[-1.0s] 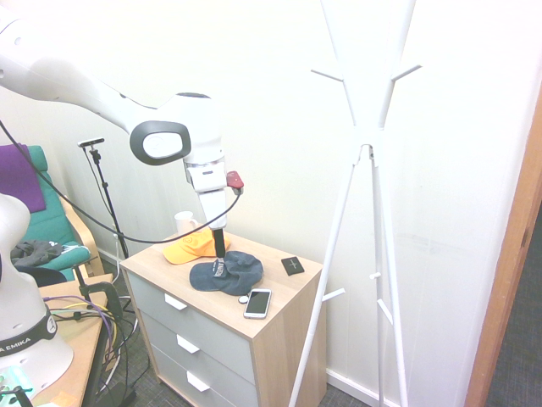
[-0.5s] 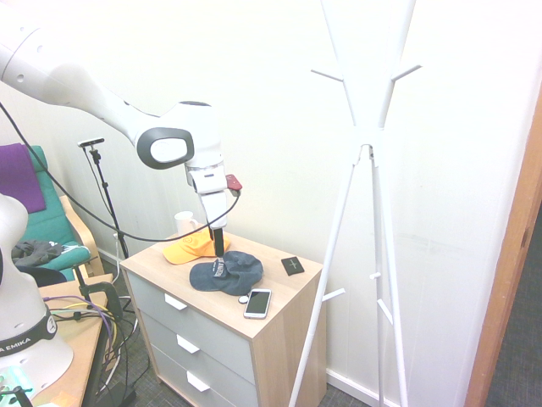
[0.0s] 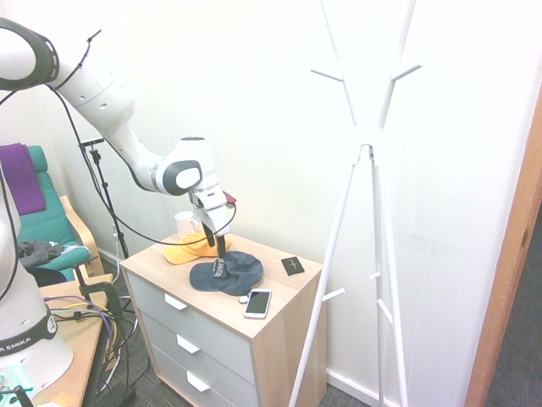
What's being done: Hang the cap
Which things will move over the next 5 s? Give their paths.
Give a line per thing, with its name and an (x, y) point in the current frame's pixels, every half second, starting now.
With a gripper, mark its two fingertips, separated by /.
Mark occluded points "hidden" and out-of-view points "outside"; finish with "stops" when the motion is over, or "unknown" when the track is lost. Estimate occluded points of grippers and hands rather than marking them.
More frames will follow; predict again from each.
dark blue baseball cap: (227, 273) (227, 273) (229, 274) (229, 274) (230, 275) (232, 275) (240, 268) (258, 236) (270, 180) (274, 119) (282, 69)
gripper: (224, 253)/(214, 244) (243, 264)/(232, 255) (249, 266)/(239, 257) (250, 266)/(239, 257) (249, 265)/(241, 259) (246, 264)/(244, 262) (239, 249)/(239, 249) (251, 204)/(251, 205) (265, 146)/(265, 147) (266, 82)/(266, 84) (267, 17)/(267, 18)

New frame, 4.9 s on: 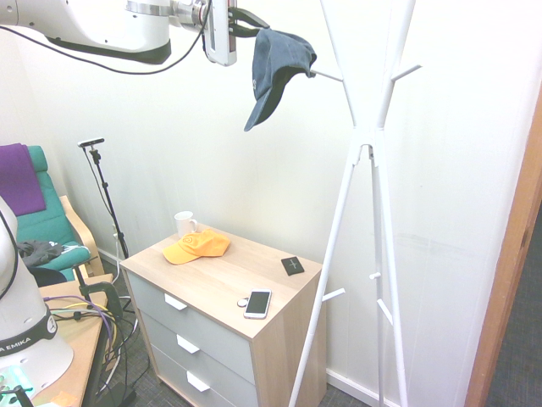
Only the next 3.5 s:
dark blue baseball cap: (278, 70) (298, 66) (326, 95) (324, 114) (321, 121) (318, 123) (314, 124) (313, 125)
gripper: (264, 26)/(264, 27) (287, 8)/(287, 10) (311, 47)/(311, 48) (313, 79)/(313, 80) (312, 80)/(310, 92) (308, 74)/(301, 101) (307, 72)/(298, 105) (289, 81)/(276, 101)

